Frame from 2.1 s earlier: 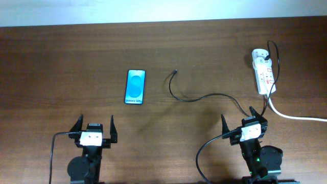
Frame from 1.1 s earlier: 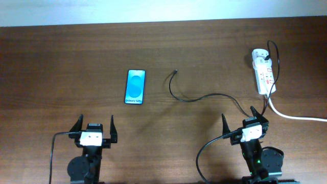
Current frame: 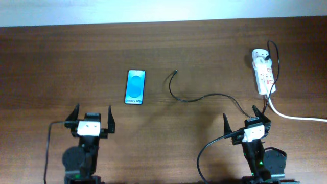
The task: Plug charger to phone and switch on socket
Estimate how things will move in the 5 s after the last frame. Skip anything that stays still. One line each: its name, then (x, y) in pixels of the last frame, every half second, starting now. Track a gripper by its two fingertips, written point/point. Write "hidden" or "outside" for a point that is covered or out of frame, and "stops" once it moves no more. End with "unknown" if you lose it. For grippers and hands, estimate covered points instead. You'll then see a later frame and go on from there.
blue-screen smartphone: (135, 87) (135, 87) (135, 87) (135, 87) (135, 87) (135, 87) (135, 87) (136, 86) (138, 84) (142, 81) (157, 74)
robot's left gripper: (79, 105)/(108, 107) (82, 61)/(112, 69) (99, 43)/(123, 50) (111, 47)/(133, 51) (129, 80)/(148, 80) (124, 86)/(145, 88) (125, 86)/(145, 87) (128, 88)/(144, 88) (128, 85)/(144, 86) (131, 81)/(148, 77) (154, 85)/(165, 71)
robot's right gripper: (225, 113)/(253, 106) (231, 93)/(262, 83) (216, 78)/(240, 69) (216, 84)/(240, 77) (214, 86)/(237, 80) (213, 86)/(235, 81) (213, 89)/(235, 84) (213, 89)/(236, 84) (213, 89)/(236, 84) (209, 78)/(230, 77) (194, 67)/(212, 76)

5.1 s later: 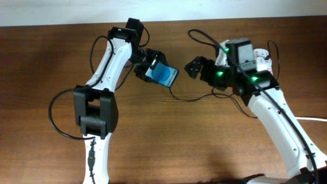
blue-screen smartphone: (160, 73) (161, 75) (161, 79) (182, 73) (207, 66) (214, 59) (193, 53) (187, 50) (186, 46) (184, 41) (178, 39)
robot's left gripper: (157, 82)/(167, 66) (162, 84)/(171, 68) (160, 88)/(169, 72) (165, 78)/(165, 78) (160, 68)/(169, 58) (163, 64)/(171, 53) (167, 52)/(173, 42) (179, 46)/(182, 41) (181, 37)/(183, 32) (186, 36)/(187, 35) (184, 35)/(184, 34)
robot's right gripper: (187, 67)/(206, 76) (170, 76)/(179, 80) (170, 80)/(174, 81) (168, 83)/(168, 83) (213, 54)/(214, 54) (225, 70)/(225, 70) (199, 61)/(199, 61) (191, 58)/(191, 58) (191, 53)/(191, 53) (189, 51)/(189, 51) (189, 49)/(188, 55)

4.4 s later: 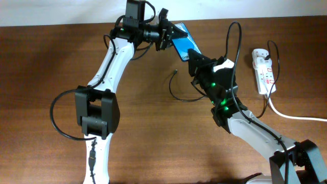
blue-screen smartphone: (185, 42) (179, 39) (170, 41) (155, 50) (141, 58) (136, 60) (139, 58) (150, 56) (158, 54) (162, 56) (162, 56)
black charger cable: (229, 96) (229, 96) (229, 96) (229, 96) (229, 96) (230, 94) (233, 91) (237, 96) (227, 98) (223, 99) (223, 99)
robot's left gripper: (186, 37)/(187, 34) (186, 36)/(186, 35) (158, 37)/(158, 36) (143, 55)/(143, 54) (136, 57)/(136, 57) (136, 58)/(136, 57) (138, 55)/(139, 54) (155, 51)/(155, 51) (161, 47)/(161, 47) (166, 49)/(166, 49) (166, 49)/(166, 49)
robot's right gripper: (189, 51)/(189, 52) (189, 50)/(188, 54) (206, 53)/(208, 59) (201, 78)/(212, 85) (176, 67)/(182, 71) (167, 72)/(171, 76) (173, 59)/(173, 59) (203, 84)/(203, 83) (168, 96)/(168, 96) (162, 90)/(162, 90) (163, 93)/(163, 93)

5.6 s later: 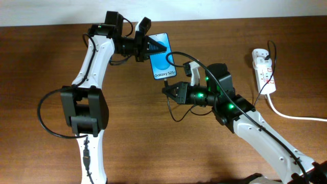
blue-screen smartphone: (162, 56) (162, 56) (162, 56) (163, 56) (163, 57) (163, 57) (164, 57) (167, 58) (169, 64) (163, 73) (158, 80)
robot's left gripper: (166, 49)/(166, 49) (165, 49)/(166, 49) (166, 49)/(166, 49) (166, 49)/(166, 49) (168, 50)/(168, 49) (168, 50)/(168, 49) (169, 50)/(169, 50) (170, 50)/(170, 50) (173, 59)/(173, 59) (158, 74)/(159, 74) (150, 76)/(157, 75)
robot's right gripper: (164, 90)/(164, 90) (166, 89)/(166, 89) (166, 89)/(166, 89) (164, 90)/(164, 90) (164, 90)/(164, 90) (166, 90)/(166, 90) (167, 89)/(168, 89) (169, 87)/(169, 87) (190, 81)/(204, 89) (198, 82)/(218, 90) (198, 84)/(218, 90)

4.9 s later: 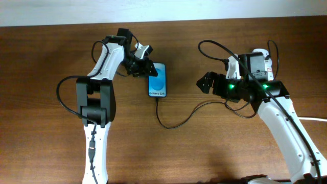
robot's left gripper: (150, 76)/(157, 75) (118, 40)/(132, 40) (109, 31)/(133, 32) stops
robot's right gripper: (198, 83)/(218, 90) (222, 69)/(244, 79) (304, 69)/(322, 91) (289, 69)/(304, 87) (272, 70)/(289, 84) (270, 68)/(287, 82) (267, 71)/(284, 85) (292, 54)/(320, 69) (220, 104)/(248, 102) (229, 90)/(258, 86) (232, 108)/(259, 105)

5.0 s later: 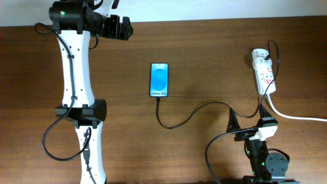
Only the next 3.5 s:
robot's left gripper: (109, 30)/(132, 32) (109, 30)/(132, 32) (96, 50)/(122, 56) (95, 107)/(120, 113) (89, 113)/(117, 117) stops

